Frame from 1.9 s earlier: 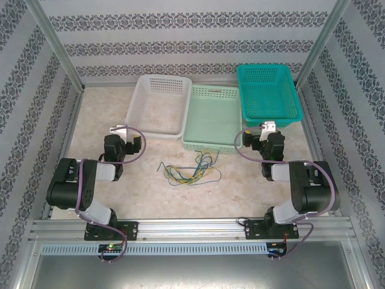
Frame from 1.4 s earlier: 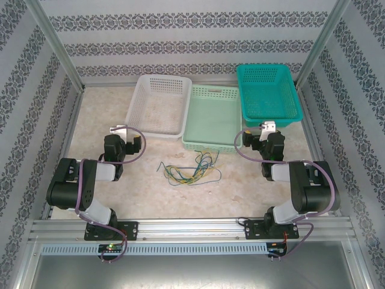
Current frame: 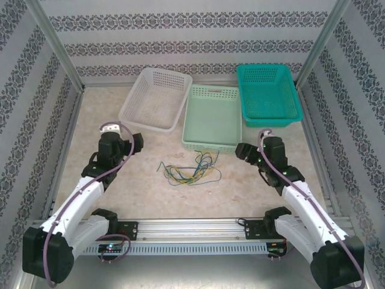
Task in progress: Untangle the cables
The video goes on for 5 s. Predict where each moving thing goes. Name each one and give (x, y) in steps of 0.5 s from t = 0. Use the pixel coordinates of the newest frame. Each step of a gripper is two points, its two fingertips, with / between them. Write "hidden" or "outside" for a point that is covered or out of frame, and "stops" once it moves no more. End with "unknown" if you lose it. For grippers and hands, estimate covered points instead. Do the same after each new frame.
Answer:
green cable: (191, 169) (191, 169) (191, 169) (193, 169) (195, 170) (196, 169) (196, 169) (196, 169) (196, 169) (195, 168) (188, 152)
green cable: (181, 172) (181, 172) (181, 172) (183, 172) (185, 173) (186, 173) (187, 173) (187, 173) (187, 173) (188, 172) (190, 165)
robot's left gripper: (116, 139)/(137, 135) (128, 136)/(151, 136) (131, 124)/(153, 123) (131, 117)/(152, 115) (134, 120)/(153, 119) (165, 136)/(180, 142) (180, 157)/(193, 162) (183, 164)/(196, 164) (191, 159)/(199, 159) (193, 153)/(193, 153) (180, 128)/(180, 128)
robot's right gripper: (239, 147)/(253, 151) (217, 168)/(231, 172) (216, 161)/(228, 166) (222, 162)/(223, 163) (226, 160)/(227, 160) (224, 148)/(224, 148) (219, 146)/(219, 146) (221, 147)/(221, 147) (222, 150)/(222, 150) (233, 148)/(233, 148) (252, 156)/(252, 156)

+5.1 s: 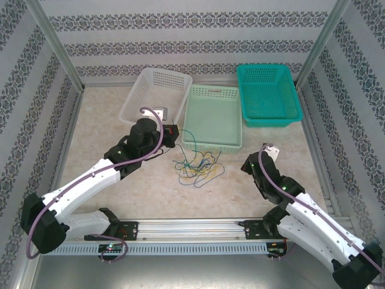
green cable: (186, 149) (182, 146) (182, 146) (184, 146) (185, 146) (188, 145) (191, 145) (180, 138) (169, 133) (173, 134) (178, 134)
green cable: (191, 164) (182, 162) (179, 162) (179, 163) (178, 163) (180, 163) (183, 163) (180, 160) (175, 159) (167, 163) (167, 163)
blue cable: (202, 170) (193, 171) (191, 171) (190, 171) (190, 172) (189, 172) (189, 172) (194, 170) (199, 168) stops
yellow cable: (198, 168) (189, 167) (187, 167) (186, 167) (186, 167) (187, 167) (189, 166) (196, 167) (203, 168) (206, 170) (210, 171)
robot's left gripper: (177, 126)/(177, 126) (176, 124)/(176, 124) (179, 127)/(179, 127) (182, 126)/(182, 126) (183, 126)/(183, 126) (189, 121)/(189, 121) (188, 121)/(189, 121) (165, 107)/(165, 107) (158, 107)/(158, 107) (160, 112)/(160, 112) (166, 112)/(166, 112)
robot's right gripper: (251, 157)/(251, 157) (235, 156)/(248, 160) (227, 158)/(243, 159) (235, 154)/(254, 156) (218, 158)/(233, 157) (197, 163)/(210, 160) (193, 167)/(201, 165) (218, 165)/(218, 165) (239, 172)/(239, 172) (223, 165)/(242, 166) (218, 155)/(236, 155)

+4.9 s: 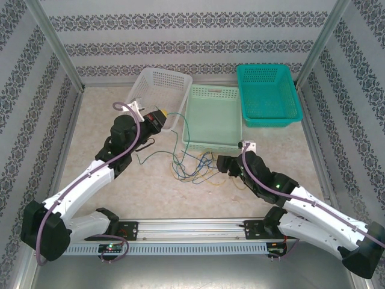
green cable: (177, 134) (182, 134) (184, 134) (186, 136) (191, 134) (200, 125) (199, 125) (198, 125) (197, 127) (196, 129) (182, 113)
robot's left gripper: (165, 112)/(165, 112) (173, 111)/(173, 111) (178, 114)/(178, 114) (184, 107)/(184, 107) (162, 105)/(181, 111) (173, 121)/(187, 123) (185, 125)/(197, 128) (191, 128)/(192, 128) (181, 120)/(182, 120) (183, 117)/(183, 117) (143, 92)/(143, 92)
robot's right gripper: (221, 157)/(238, 158) (193, 140)/(209, 137) (191, 136)/(194, 135) (185, 143)/(186, 142) (205, 137)/(206, 136) (207, 125)/(207, 125) (206, 124)/(207, 124) (207, 124)/(207, 124) (234, 136)/(234, 137) (241, 136)/(242, 139) (234, 124)/(243, 138)

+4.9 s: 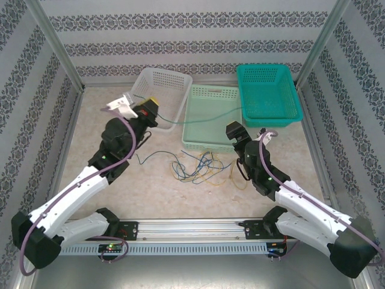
green cable: (188, 114) (159, 107) (155, 102) (153, 103) (150, 105) (147, 107) stops
robot's left gripper: (154, 99)/(154, 98) (127, 95)/(127, 95) (120, 94)/(121, 94) (127, 100)/(127, 100) (123, 105)/(136, 95) (112, 106)/(131, 94) (105, 111)/(118, 102) (120, 128)/(132, 121) (127, 154)/(141, 148) (132, 164)/(144, 158) (140, 155)/(140, 155)
robot's right gripper: (232, 123)/(241, 137) (247, 132)/(256, 145) (252, 139)/(262, 153) (254, 141)/(264, 155) (251, 144)/(262, 157) (248, 143)/(260, 154) (242, 143)/(256, 153) (228, 142)/(244, 148) (205, 144)/(222, 146) (204, 144)/(221, 146) (202, 147)/(219, 147)

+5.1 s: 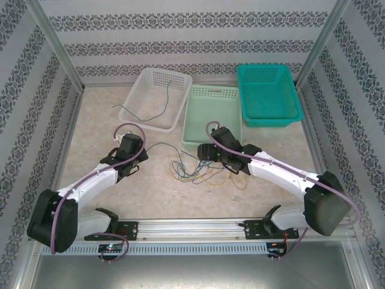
green cable: (170, 158) (168, 152) (167, 148) (165, 146) (162, 143) (164, 142) (165, 144) (163, 142) (165, 138) (163, 133) (163, 122)
robot's left gripper: (140, 151)/(140, 151) (135, 142)/(135, 142) (134, 138)/(134, 138) (132, 137)/(132, 137) (125, 133)/(125, 133) (131, 134)/(131, 134) (135, 137)/(135, 137) (132, 134)/(132, 134) (138, 131)/(138, 131) (139, 125)/(139, 125) (137, 118)/(137, 118)
robot's right gripper: (201, 151)/(218, 151) (204, 170)/(211, 170) (201, 172)/(205, 171) (196, 166)/(205, 165) (201, 173)/(203, 172) (196, 171)/(197, 171) (194, 170)/(195, 170) (195, 170)/(197, 169) (197, 168)/(199, 167) (200, 166)/(202, 166) (196, 162)/(206, 161)

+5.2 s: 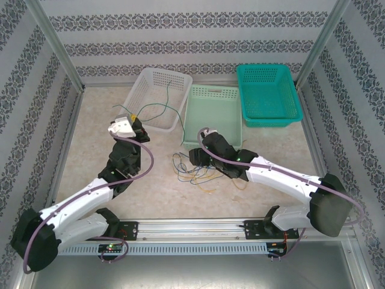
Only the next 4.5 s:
green cable: (162, 117) (166, 123) (169, 124) (167, 116) (164, 106) (161, 96) (153, 93) (153, 88) (156, 94) (159, 99)
robot's left gripper: (133, 116)/(133, 116) (143, 122)/(143, 122) (145, 121)/(145, 121) (124, 114)/(124, 114) (120, 93)/(120, 93) (126, 63)/(126, 63) (131, 60)/(131, 60) (132, 54)/(132, 54) (138, 62)/(139, 62) (137, 78)/(149, 81)
robot's right gripper: (193, 154)/(207, 152) (189, 143)/(204, 141) (190, 147)/(194, 146) (199, 154)/(199, 154) (184, 148)/(188, 145) (183, 132)/(202, 128) (197, 133)/(216, 135) (199, 131)/(217, 133) (203, 131)/(221, 134) (207, 140)/(222, 142)

